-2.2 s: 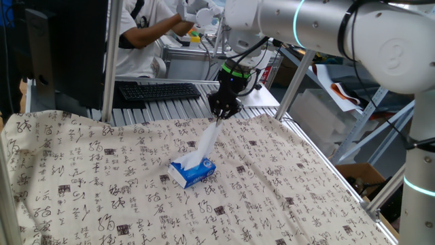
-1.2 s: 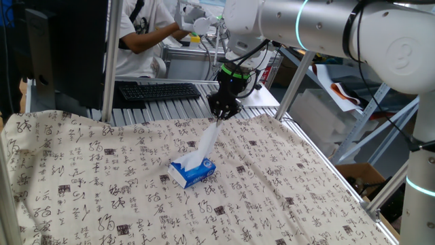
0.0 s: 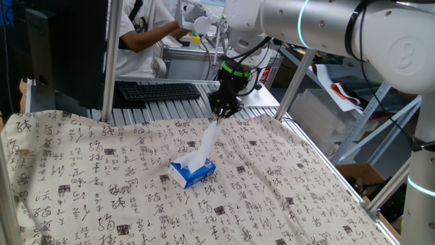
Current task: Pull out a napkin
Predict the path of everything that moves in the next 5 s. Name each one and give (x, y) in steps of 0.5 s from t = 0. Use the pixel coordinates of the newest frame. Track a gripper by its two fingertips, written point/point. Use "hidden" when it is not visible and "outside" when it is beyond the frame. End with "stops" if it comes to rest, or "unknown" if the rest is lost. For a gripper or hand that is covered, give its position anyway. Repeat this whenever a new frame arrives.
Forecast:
white paper napkin: (204, 147) (207, 143) (209, 140) (211, 137) (215, 135) (218, 136) (222, 131) stops
gripper: (216, 124)/(216, 124) (218, 122)/(218, 122) (219, 120)/(219, 120) (220, 118)/(220, 118) (223, 113)/(223, 113) (228, 114)/(228, 114) (231, 112)/(231, 112) stops

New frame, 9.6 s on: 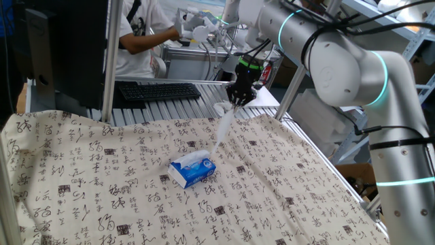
white paper napkin: (223, 129) (219, 134) (214, 138) stops
gripper: (231, 114)/(231, 114) (229, 120)/(229, 120) (226, 123)/(226, 123) (224, 127)/(224, 127) (223, 130)/(223, 130) (222, 129)/(222, 129) (220, 129)/(225, 131) (217, 125)/(230, 130) (220, 119)/(234, 125) (226, 118)/(236, 122) (228, 116)/(231, 117)

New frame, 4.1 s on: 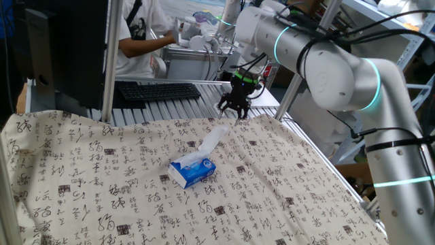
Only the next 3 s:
gripper: (220, 119)/(234, 125) (226, 118)/(236, 122) (228, 116)/(231, 117) stops

